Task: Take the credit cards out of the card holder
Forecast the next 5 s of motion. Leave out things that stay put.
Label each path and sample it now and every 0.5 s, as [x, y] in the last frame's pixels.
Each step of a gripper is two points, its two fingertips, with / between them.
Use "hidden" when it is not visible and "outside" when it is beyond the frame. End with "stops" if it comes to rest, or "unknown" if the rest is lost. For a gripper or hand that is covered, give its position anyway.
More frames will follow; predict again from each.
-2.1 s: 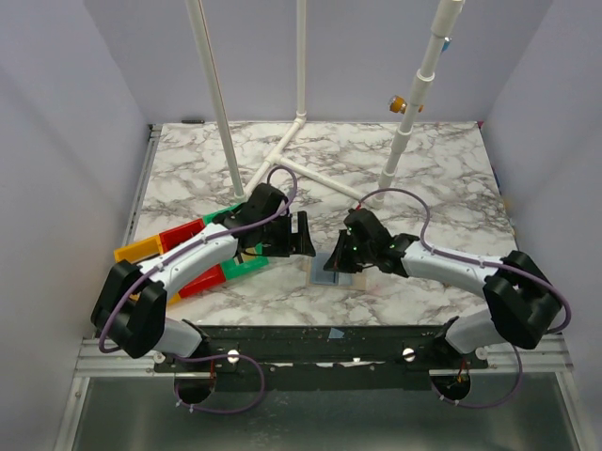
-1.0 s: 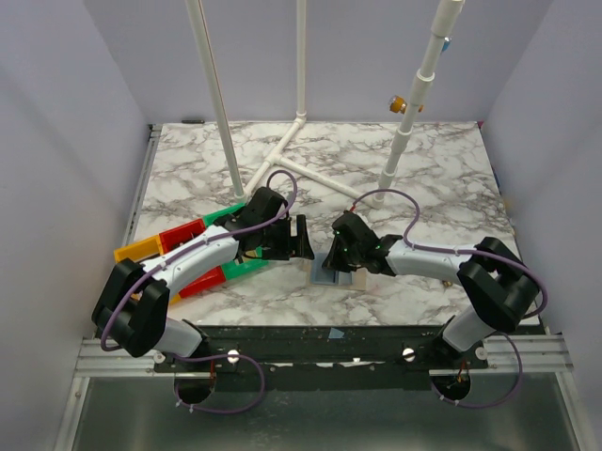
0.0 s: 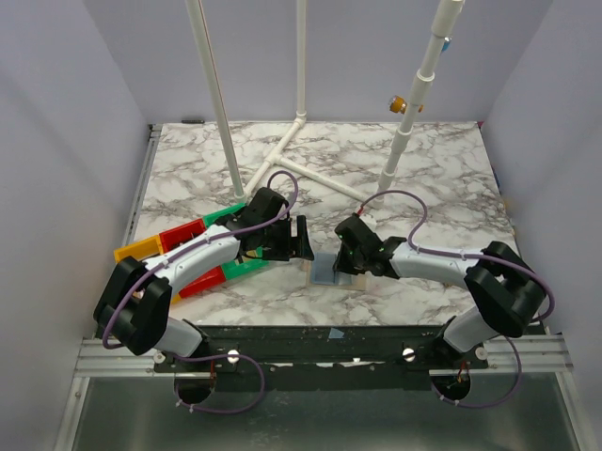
robot's left gripper: [290, 259]/[313, 257] [290, 259]/[313, 257] [289, 258]/[312, 257] [289, 258]/[312, 256] [309, 257]/[317, 256] [327, 260]/[327, 260] [329, 268]/[329, 268] [330, 267]/[330, 267] [331, 266]/[331, 266] stops
robot's right gripper: [335, 266]/[335, 266] [324, 259]/[324, 259] [318, 270]/[318, 270] [327, 267]/[327, 267] [337, 272]/[337, 272] [342, 275]/[342, 275] [343, 275]/[343, 275] [343, 269]/[343, 269] [343, 273]/[343, 273] [349, 274]/[349, 274] [351, 269]/[351, 269]

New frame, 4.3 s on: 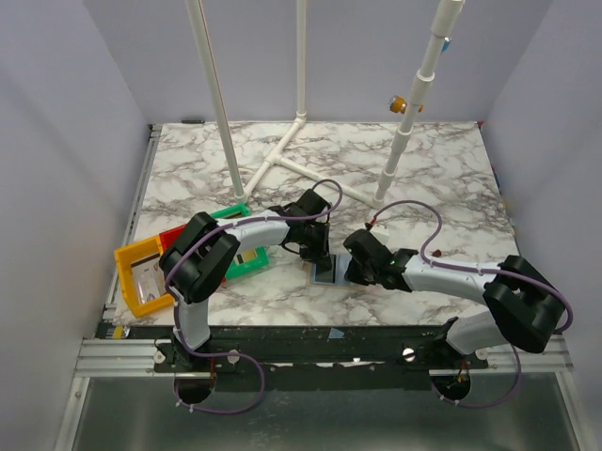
robot's left gripper: [331, 266]/[331, 266] [331, 265]/[331, 265] [344, 266]/[344, 266] [355, 273]/[355, 273] [335, 250]/[336, 250] [315, 259]/[322, 259] [317, 262]/[321, 262] [320, 266]/[321, 266] stops
robot's right gripper: [348, 274]/[348, 274] [349, 271]/[349, 271] [350, 254]/[358, 256] [361, 251]/[370, 254] [349, 255]/[357, 257] [335, 259]/[343, 261] [335, 261]/[343, 263] [339, 265]/[347, 267] stops

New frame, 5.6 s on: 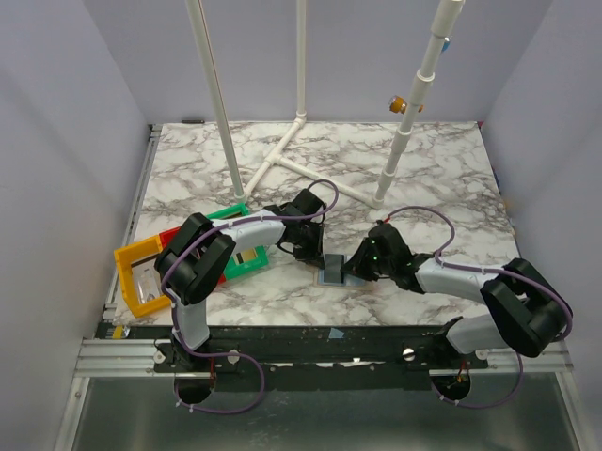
black credit card: [333, 269] [333, 269] [333, 269] [333, 269] [333, 269] [334, 269] [335, 269] [337, 270] [337, 270] [341, 269] [345, 269]

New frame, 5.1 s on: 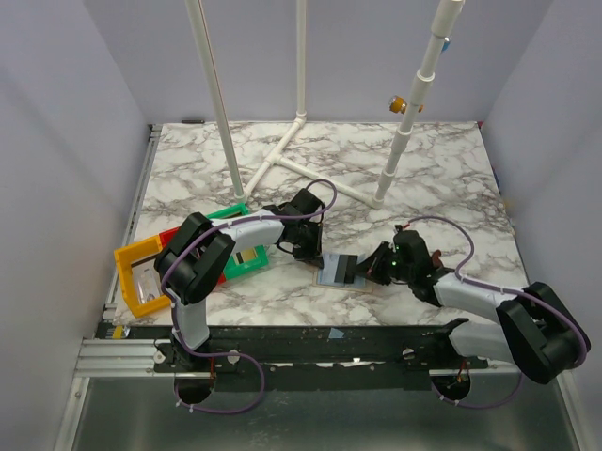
black credit card: [346, 269] [352, 270] [357, 265] [356, 251] [339, 232] [325, 221] [311, 222] [296, 227] [244, 238] [193, 253] [186, 256]
robot's left gripper: [321, 265]/[321, 265] [321, 264]/[321, 264] [320, 263]/[320, 263] [305, 252]/[320, 251] [301, 232]/[317, 226] [317, 225]/[325, 219] [323, 221]/[323, 221] [303, 229]/[304, 229] [229, 236]/[230, 236] [194, 241]/[194, 241] [193, 242]/[194, 242]
robot's right gripper: [354, 269]/[354, 269] [360, 269]/[360, 269] [364, 264]/[364, 264] [362, 252]/[362, 252] [348, 229]/[348, 229] [330, 220]/[330, 220] [327, 220]/[329, 222] [329, 221]/[346, 233] [336, 227]/[357, 236] stops

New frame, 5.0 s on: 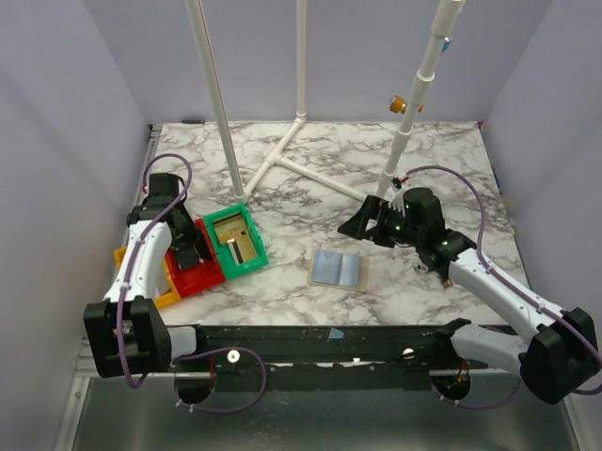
robot's left gripper: [193, 242]/[194, 242] [198, 242]/[199, 241] [188, 240]/[205, 230] [210, 222]/[230, 215] [261, 232]/[280, 229] [266, 231]/[285, 228] [268, 231]/[286, 228] [271, 233]/[289, 230] [298, 247]/[308, 246] [330, 253]/[332, 253] [334, 261]/[334, 261]
robot's right gripper: [340, 228]/[362, 234] [341, 229]/[362, 235] [340, 229]/[362, 235] [340, 234]/[364, 241] [314, 253]/[341, 255] [318, 267]/[340, 267] [320, 268]/[339, 269] [334, 268]/[337, 268] [343, 269]/[343, 269] [348, 266]/[348, 266] [349, 266]/[349, 266]

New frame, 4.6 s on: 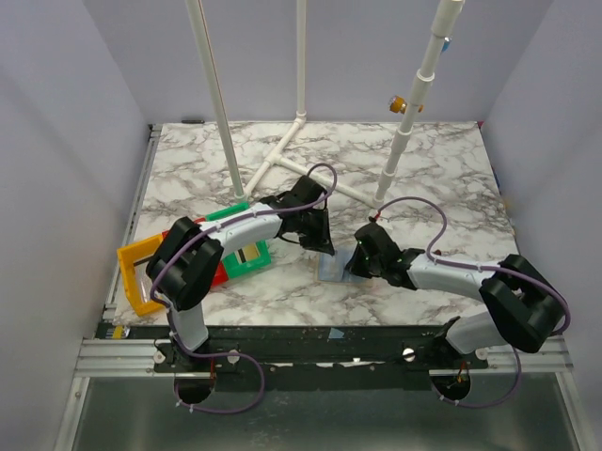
robot's left gripper: [332, 252]/[333, 252] [334, 263]/[335, 263] [344, 263]/[344, 263] [359, 266]/[360, 266] [362, 268]/[362, 268] [335, 248]/[337, 248] [327, 257]/[330, 257] [328, 263]/[329, 263] stops
robot's right gripper: [348, 266]/[349, 266] [349, 266]/[349, 266] [350, 258]/[357, 260] [368, 253]/[375, 256] [370, 256]/[378, 259] [355, 256]/[363, 258] [343, 258]/[350, 260] [345, 263]/[352, 265] stops

